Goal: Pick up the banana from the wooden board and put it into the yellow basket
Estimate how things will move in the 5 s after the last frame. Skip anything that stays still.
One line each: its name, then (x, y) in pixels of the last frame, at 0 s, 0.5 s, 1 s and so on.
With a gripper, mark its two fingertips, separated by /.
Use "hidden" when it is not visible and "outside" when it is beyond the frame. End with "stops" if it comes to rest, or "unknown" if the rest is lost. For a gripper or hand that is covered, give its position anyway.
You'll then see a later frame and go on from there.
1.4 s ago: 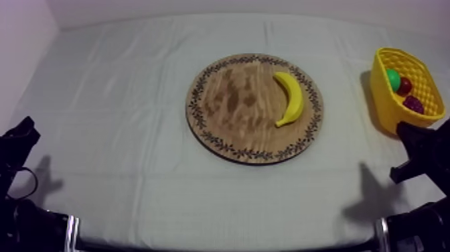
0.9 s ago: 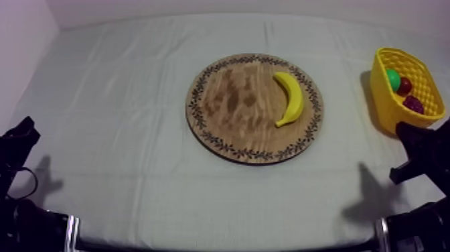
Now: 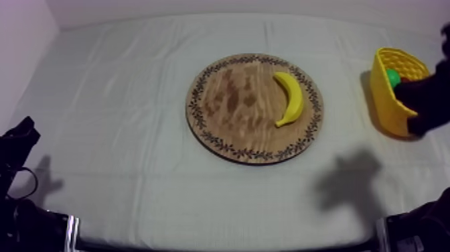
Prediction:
yellow banana: (294, 98) (294, 98) (294, 98) (294, 98) (294, 98) (294, 98) (294, 98) (294, 98) (292, 101) (297, 79) (316, 38)
robot's right gripper: (399, 90)/(399, 90) (372, 46)/(373, 46) (338, 51)/(339, 51) (317, 53)/(349, 46) (297, 71)/(343, 59) (280, 86)/(322, 75) (275, 98)/(315, 89) (278, 100)/(307, 93) (284, 100)/(301, 96) (288, 76)/(305, 73) (306, 36)/(324, 33)

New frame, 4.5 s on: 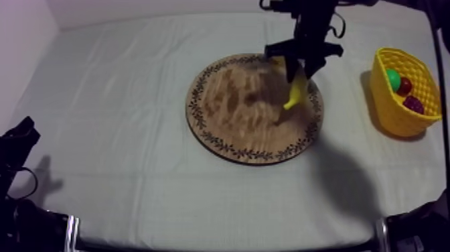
yellow banana: (297, 79) (316, 38) (348, 28) (393, 33) (434, 48) (429, 69) (408, 85) (403, 90) (401, 93) (400, 96) (400, 97)
robot's right gripper: (288, 76)/(305, 73) (306, 36)/(324, 33) (331, 22)/(349, 20) (392, 29)/(408, 29) (436, 46)/(449, 48) (424, 66)/(439, 68) (403, 84)/(421, 85) (395, 78)/(428, 82) (409, 66)/(438, 71) (425, 77)/(439, 80) (429, 112)/(430, 112)

